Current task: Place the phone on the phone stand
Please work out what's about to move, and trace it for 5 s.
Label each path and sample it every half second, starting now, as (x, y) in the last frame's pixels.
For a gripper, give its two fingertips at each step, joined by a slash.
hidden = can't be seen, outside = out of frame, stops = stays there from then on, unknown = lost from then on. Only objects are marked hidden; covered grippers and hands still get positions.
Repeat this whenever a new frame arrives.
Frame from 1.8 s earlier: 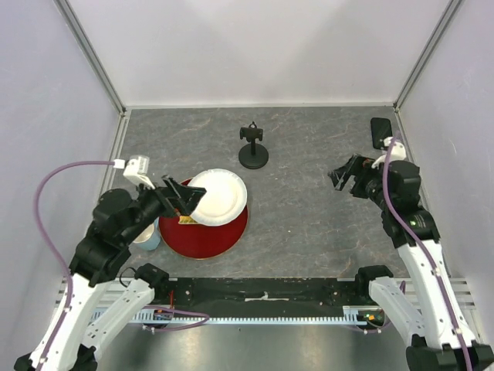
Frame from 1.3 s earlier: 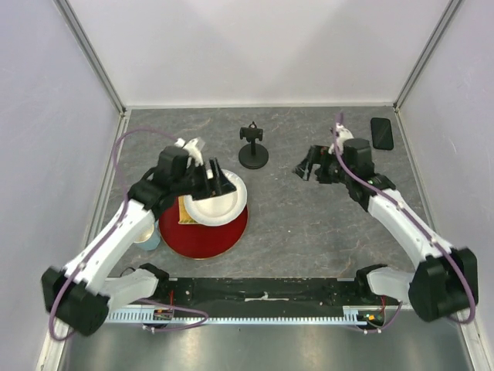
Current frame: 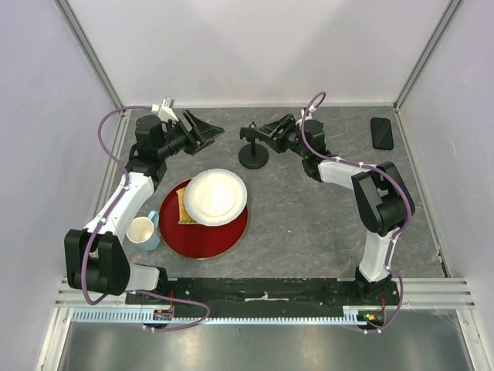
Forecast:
black phone stand: (253, 148) (253, 148) (259, 154) (274, 174) (285, 183) (289, 184) stops
robot's left gripper: (214, 138)/(223, 130) (214, 137)/(221, 129) (221, 143)/(226, 134) (231, 150)/(236, 139) (242, 151)/(247, 142) (245, 153)/(250, 143) (247, 154)/(252, 145) stops
robot's right gripper: (257, 128)/(263, 137) (257, 129)/(261, 137) (262, 136)/(265, 142) (279, 156)/(283, 161) (290, 172)/(294, 175) (297, 173)/(310, 180) (328, 164)/(351, 168) (344, 177)/(370, 182) (345, 144)/(369, 145) (366, 120)/(388, 124) (380, 119)/(401, 126)

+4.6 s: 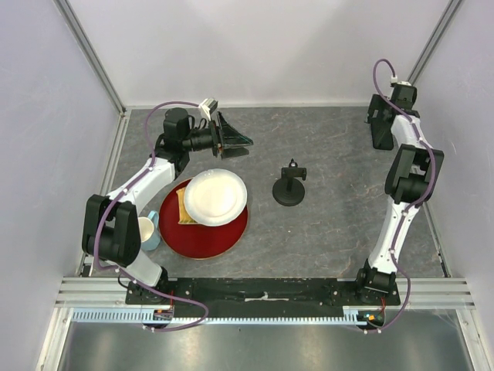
robot's right gripper: (369, 120)/(392, 125) (381, 119)/(402, 127) (367, 123)/(389, 128) (384, 125)/(400, 135) (400, 117)/(402, 121) (399, 118)/(399, 118) (385, 119)/(392, 124) (381, 117)/(393, 124) (366, 118)/(383, 127) (362, 121)/(378, 130) (357, 122)/(374, 131)

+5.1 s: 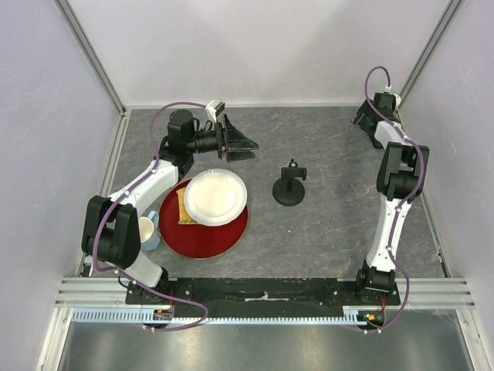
black phone: (377, 133) (355, 133) (355, 133) (355, 133) (355, 133) (352, 134) (349, 134) stops
robot's right gripper: (356, 122)/(372, 131) (335, 124)/(350, 135) (344, 98)/(361, 108) (355, 109)/(372, 121) (357, 119)/(373, 130) (350, 130)/(367, 141) (341, 134)/(361, 143) (339, 132)/(361, 136) (339, 128)/(359, 132) stops

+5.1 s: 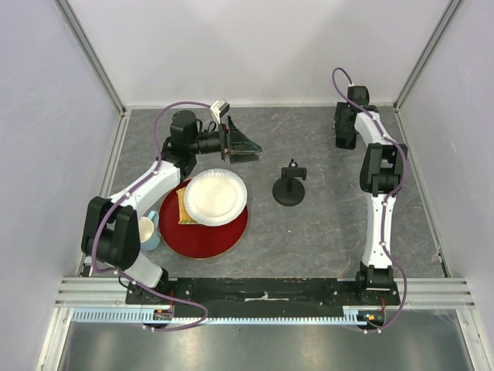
black phone: (347, 133) (349, 151) (337, 164) (352, 156) (354, 158) (320, 167) (289, 173) (280, 173) (285, 188) (289, 219) (286, 224)
robot's left gripper: (259, 157)/(261, 149) (259, 157)/(261, 150) (259, 158)/(262, 150) (268, 161)/(273, 162) (275, 180)/(280, 196) (277, 185)/(286, 206) (269, 176)/(283, 196) (270, 179)/(270, 179) (276, 192)/(276, 193) (284, 217)/(285, 219) (279, 222)/(279, 224)
robot's right gripper: (340, 131)/(358, 133) (342, 147)/(360, 151) (333, 156)/(348, 167) (353, 145)/(361, 161) (359, 147)/(357, 164) (323, 156)/(322, 173) (286, 165)/(288, 181) (279, 164)/(283, 178) (305, 186)/(327, 184) (286, 229)/(301, 204) (288, 238)/(293, 222)

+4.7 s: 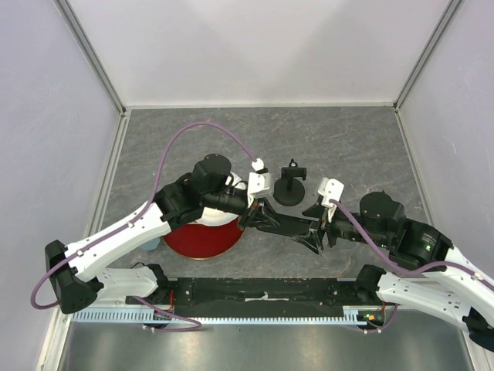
black phone: (286, 225) (286, 223) (286, 218) (285, 199) (279, 195) (276, 195) (274, 196) (270, 189) (252, 168) stops
robot's left gripper: (280, 221)/(280, 222) (278, 225)/(277, 226) (271, 179)/(273, 197) (268, 165)/(269, 178) (273, 177)/(271, 182) (275, 181)/(273, 187) (274, 183)/(273, 186) (274, 178)/(274, 179) (246, 154)/(248, 155) (241, 154)/(242, 154) (245, 157)/(246, 158)
robot's right gripper: (291, 236)/(301, 213) (288, 236)/(289, 233) (290, 228)/(291, 226) (281, 204)/(283, 202) (273, 202)/(275, 200) (270, 202)/(271, 200) (267, 203)/(269, 201) (266, 202)/(280, 189) (308, 191)/(336, 195) (307, 189)/(324, 189) (299, 182)/(312, 180)

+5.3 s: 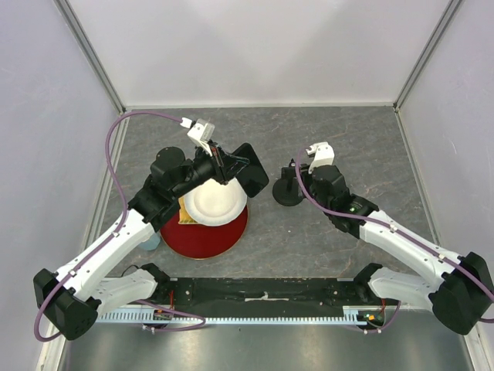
black phone: (250, 170) (253, 172) (266, 181) (279, 185) (292, 188) (290, 189) (289, 189) (288, 188) (285, 192) (291, 190) (302, 185)
black phone stand: (289, 184) (289, 184) (283, 191) (276, 198) (269, 205) (269, 206) (269, 206) (268, 208) (271, 206) (281, 197) (293, 194)
robot's left gripper: (246, 158)/(248, 159) (250, 160)/(252, 160) (265, 170)/(265, 171) (283, 189)/(283, 191) (296, 182)/(295, 184) (295, 183)/(294, 184) (293, 182)/(292, 184) (291, 180)/(291, 181) (286, 184)/(286, 186) (291, 182)/(292, 183) (295, 169)/(296, 170)
robot's right gripper: (299, 178)/(310, 176) (305, 172)/(306, 171) (297, 177)/(299, 176) (287, 183)/(288, 182) (287, 184)/(288, 183) (287, 184)/(288, 183) (287, 185)/(288, 184) (286, 186)/(287, 184) (289, 186)/(291, 185) (303, 184)/(305, 184) (315, 181)/(315, 181)

